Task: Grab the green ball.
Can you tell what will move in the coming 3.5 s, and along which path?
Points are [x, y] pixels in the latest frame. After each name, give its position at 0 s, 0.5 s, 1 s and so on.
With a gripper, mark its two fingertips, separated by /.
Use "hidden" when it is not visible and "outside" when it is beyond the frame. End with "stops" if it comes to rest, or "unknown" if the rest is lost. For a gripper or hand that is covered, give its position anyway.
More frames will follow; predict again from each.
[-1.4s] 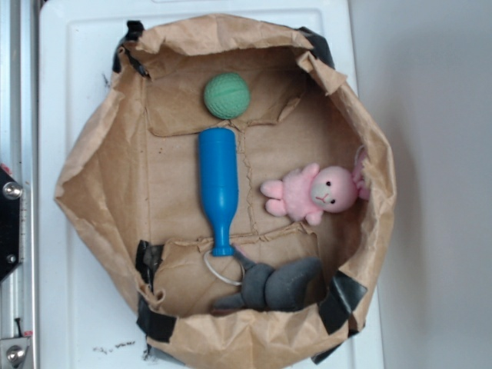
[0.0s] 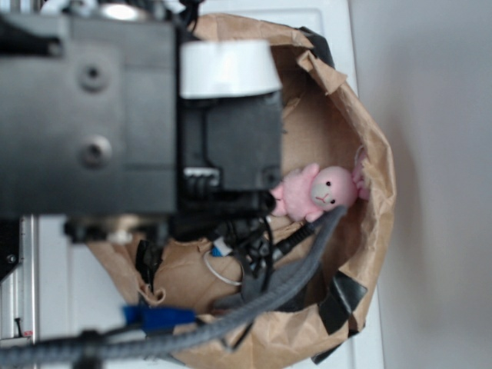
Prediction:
black robot gripper: [173, 154]/[231, 227] [160, 141]/[227, 211] [173, 123]/[242, 181] [180, 108]/[246, 150] [188, 95]/[252, 132] [202, 88]/[262, 120] [215, 81]/[273, 108] [217, 89]/[265, 114]

